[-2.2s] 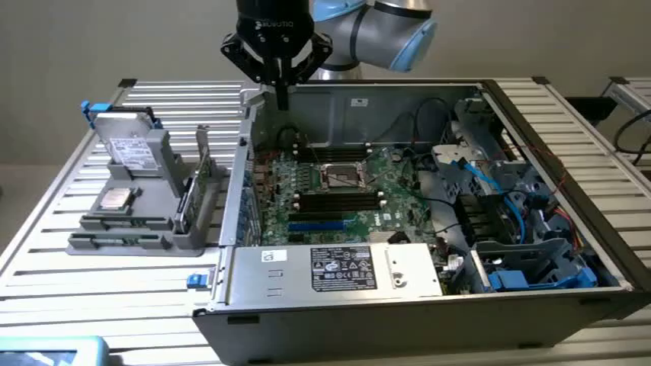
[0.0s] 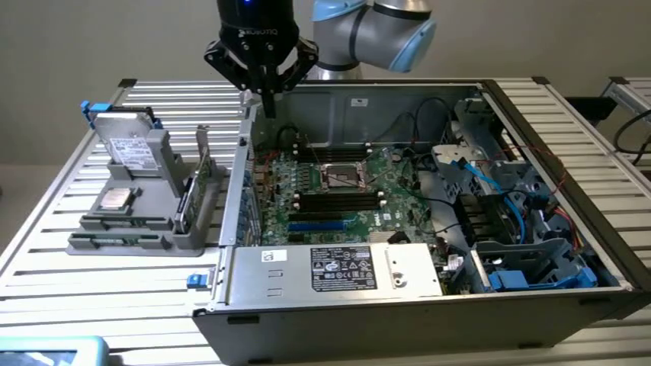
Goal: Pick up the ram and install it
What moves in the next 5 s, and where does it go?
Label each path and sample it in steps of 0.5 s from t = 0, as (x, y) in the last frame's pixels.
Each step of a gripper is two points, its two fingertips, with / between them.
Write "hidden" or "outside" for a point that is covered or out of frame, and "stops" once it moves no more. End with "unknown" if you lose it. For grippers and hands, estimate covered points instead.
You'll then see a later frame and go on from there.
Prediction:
gripper: (271, 114)/(271, 114) (254, 116)/(254, 116) (237, 119)/(237, 119) (220, 124)/(220, 124) (206, 131)/(205, 131) (195, 140)/(195, 140) (183, 148)/(182, 148) (165, 152)/(165, 152) (148, 156)/(147, 156) (130, 160)/(129, 160) (113, 164)/(112, 164)

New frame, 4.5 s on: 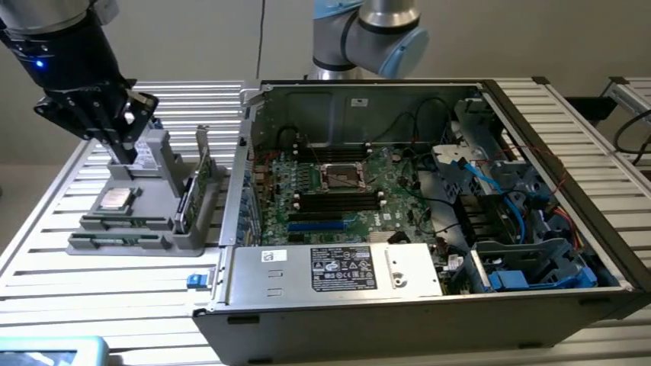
gripper: (130, 160)/(129, 160) (113, 164)/(112, 164) (97, 167)/(97, 167) (92, 167)/(92, 167) stops

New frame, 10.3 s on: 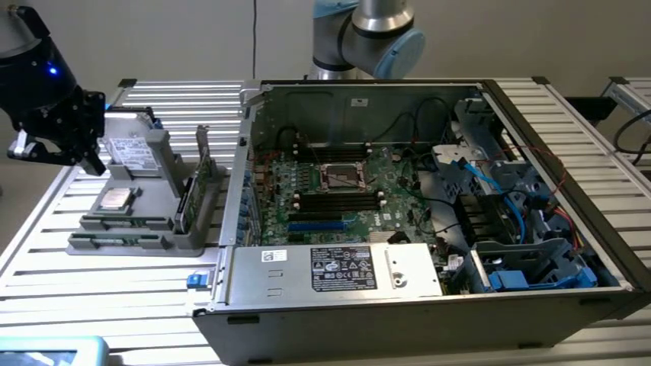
gripper: (96, 172)/(96, 173) (96, 172)/(96, 173) (96, 172)/(96, 173) (101, 168)/(92, 179) (103, 169)/(91, 184) (104, 174)/(92, 189) (103, 179)/(93, 194) (105, 184)/(95, 199) (105, 188)/(96, 203) (107, 190)/(98, 205) (109, 193)/(100, 208)

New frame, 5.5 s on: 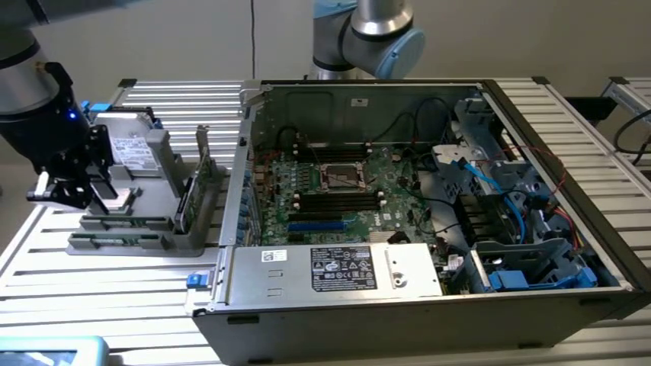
gripper: (109, 199)/(100, 214) (112, 203)/(104, 218) (115, 206)/(107, 221) (117, 209)/(109, 224) (120, 213)/(112, 228) (122, 217)/(114, 232) (124, 221)/(117, 235) (127, 224)/(119, 239) (129, 227)/(122, 242) stops

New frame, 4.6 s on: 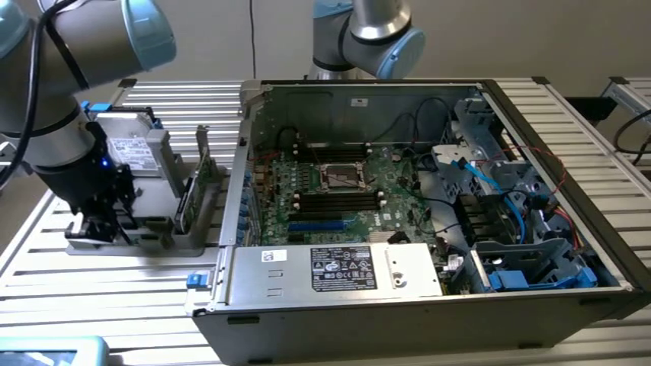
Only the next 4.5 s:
green RAM stick: (118, 240) (118, 240) (118, 240) (114, 235) (108, 228) (100, 219) (97, 212) (97, 206) (98, 200) (99, 194)
gripper: (131, 230)/(124, 244) (132, 231)/(125, 246) (130, 237)/(127, 242) (124, 234)/(124, 235) (119, 227)/(118, 228) (112, 218)/(111, 219) (105, 208)/(105, 209) (104, 201)/(104, 202) (109, 197)/(108, 198) (113, 192)/(112, 194)

